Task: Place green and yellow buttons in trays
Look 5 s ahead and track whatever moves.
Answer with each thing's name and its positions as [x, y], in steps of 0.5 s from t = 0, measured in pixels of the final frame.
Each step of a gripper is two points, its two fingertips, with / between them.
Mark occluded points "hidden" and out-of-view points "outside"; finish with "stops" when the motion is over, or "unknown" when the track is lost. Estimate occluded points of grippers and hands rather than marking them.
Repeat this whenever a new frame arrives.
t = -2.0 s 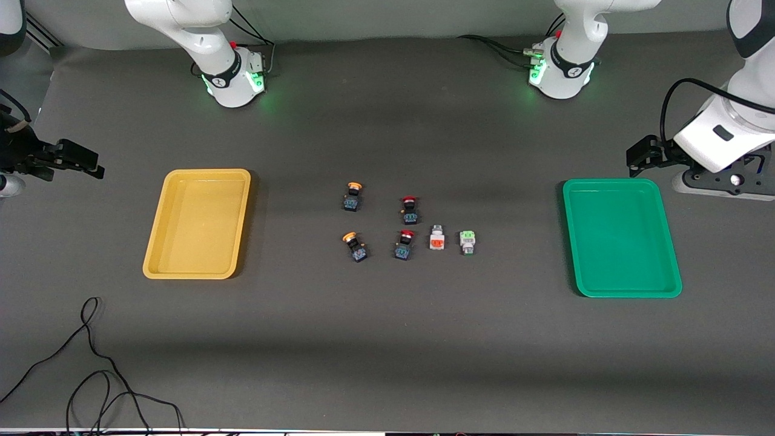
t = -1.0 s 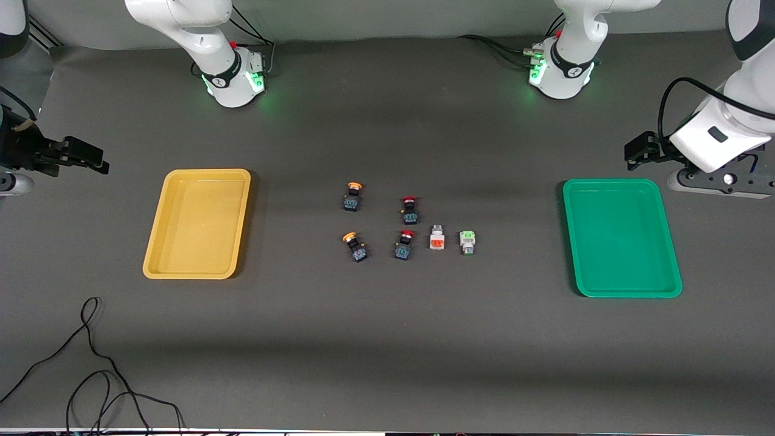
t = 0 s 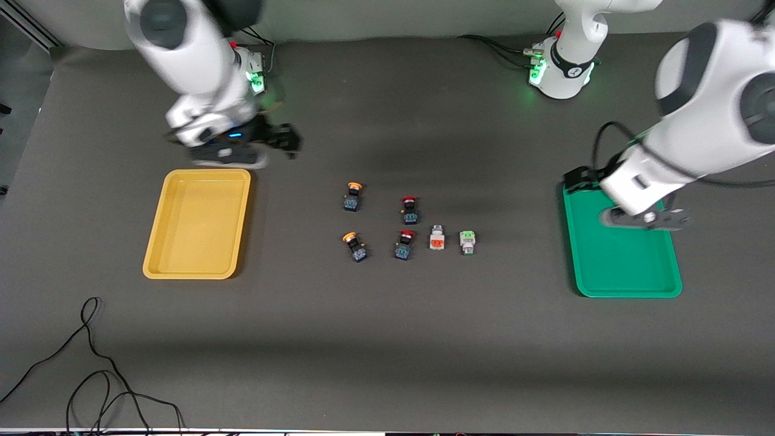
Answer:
yellow-capped black button: [352, 196] [352, 196] [352, 196] hidden hidden hidden hidden [132, 210] [147, 214] [164, 218] [180, 223]
white and green button: [467, 242] [467, 242] [467, 242] hidden hidden hidden hidden hidden hidden hidden [639, 246]
robot's left gripper: [567, 192]/[612, 194] [487, 234]/[524, 234] [474, 244]/[506, 244] [452, 239]/[483, 237] [450, 240]/[474, 238] [457, 242]/[471, 242] [486, 240]/[501, 239] [573, 224]/[592, 223] [659, 241]/[677, 243] [645, 248]/[661, 250] [633, 245]/[647, 247]
robot's right gripper: [254, 152]/[294, 156] [321, 147]/[357, 153] [327, 181]/[359, 185] [334, 201]/[362, 203] [345, 206]/[358, 208] [324, 192]/[340, 194] [219, 223]/[237, 220] [128, 227]/[145, 223] [152, 223]/[166, 222] [164, 228]/[181, 227] [145, 245]/[178, 238]

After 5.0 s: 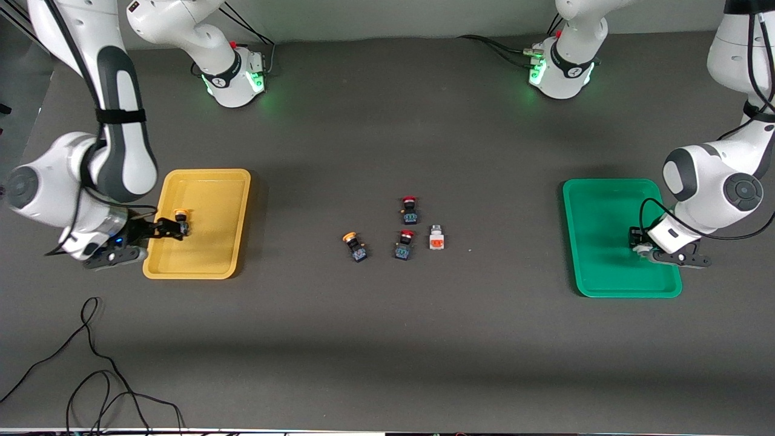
yellow-capped black button: [355, 247] [355, 247] [355, 247] [355, 247] hidden hidden hidden [204, 240] [212, 234] stops
white and orange button: [437, 237] [437, 237] [437, 237] [437, 237] hidden hidden hidden hidden hidden hidden [608, 224]
robot's left gripper: [632, 245]/[647, 247] [630, 246]/[645, 246] [636, 235]/[673, 237] [633, 215]/[676, 218] [522, 228]/[562, 227] [442, 245]/[477, 245] [430, 246]/[462, 246] [422, 245]/[452, 244] [428, 246]/[441, 246] [452, 242]/[467, 240] [556, 231]/[575, 230]
robot's right gripper: [148, 243]/[180, 237] [167, 250]/[205, 243] [300, 235]/[336, 225] [334, 255]/[366, 244] [344, 254]/[367, 246] [336, 252]/[351, 248] [262, 247]/[278, 245] [182, 244]/[197, 244] [206, 236]/[220, 235] [181, 238]/[211, 235] [149, 230]/[185, 224]

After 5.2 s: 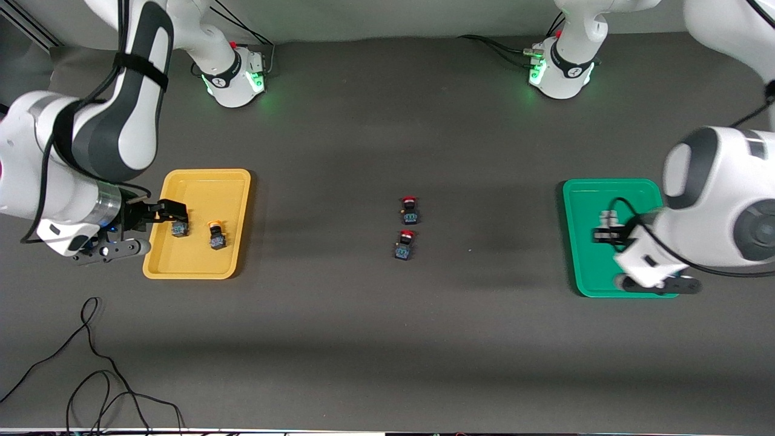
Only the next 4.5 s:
white and orange button: [608, 224] [626, 237] [610, 243] [598, 243] stops
robot's left gripper: [596, 237]/[615, 237] [619, 251]/[636, 253] [601, 254]/[617, 256] [591, 249]/[605, 251] [596, 248]/[630, 251] [628, 206]/[671, 209] [649, 158]/[702, 162] [638, 166]/[690, 172] [636, 171]/[691, 179] [641, 179]/[695, 186]
robot's right gripper: [145, 226]/[184, 219] [127, 218]/[172, 210] [110, 207]/[155, 201] [80, 188]/[124, 182] [58, 176]/[102, 173] stops

